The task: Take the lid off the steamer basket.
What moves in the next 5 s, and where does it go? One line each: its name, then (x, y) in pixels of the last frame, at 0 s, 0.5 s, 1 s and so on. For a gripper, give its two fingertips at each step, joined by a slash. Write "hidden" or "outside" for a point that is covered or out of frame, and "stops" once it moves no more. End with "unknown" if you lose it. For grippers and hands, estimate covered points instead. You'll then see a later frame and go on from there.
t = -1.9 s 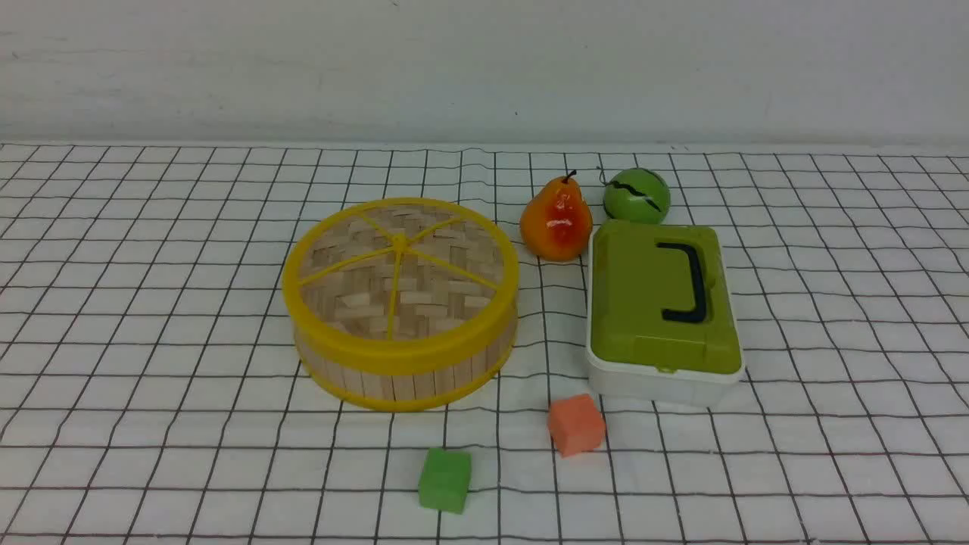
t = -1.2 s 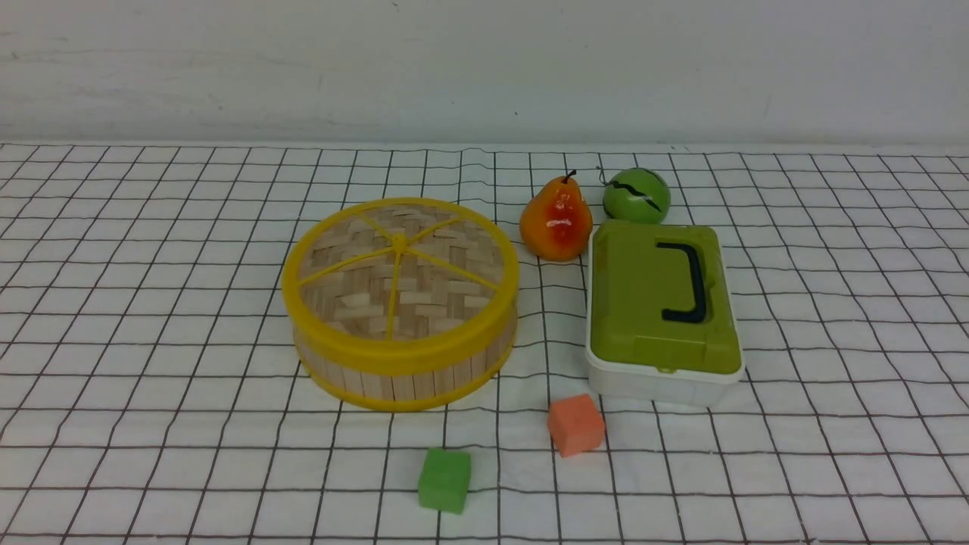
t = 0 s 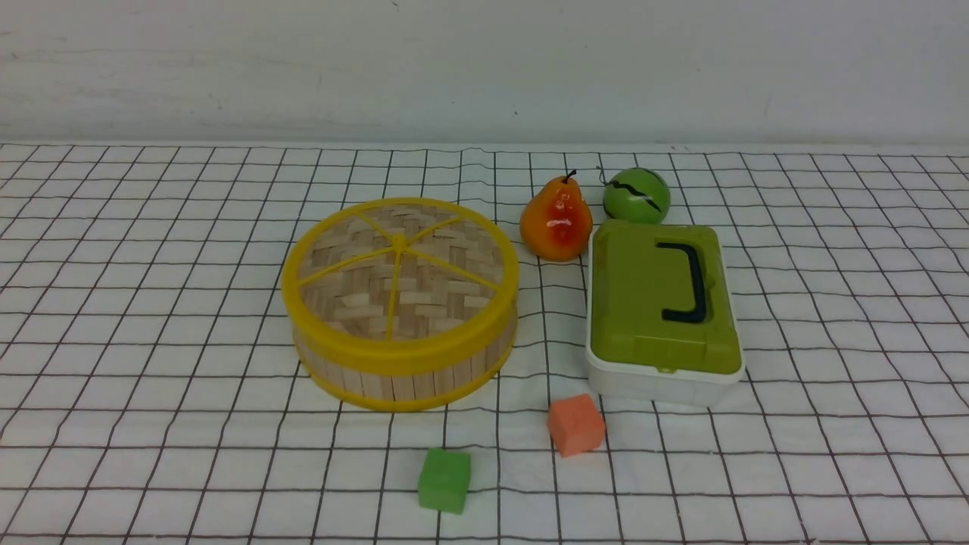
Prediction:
yellow-rimmed woven steamer lid: (400, 282) (400, 282) (400, 282) (400, 282) (400, 282) (400, 282) (400, 282) (380, 215) (248, 244) (125, 293) (147, 307)
robot's left gripper: outside outside outside (139, 227)/(139, 227) (328, 189)/(328, 189) (375, 196)/(403, 199) (385, 239)/(417, 241) (387, 197)/(401, 198) (112, 33)/(131, 34) (125, 259)/(139, 257) (75, 184)/(105, 181)

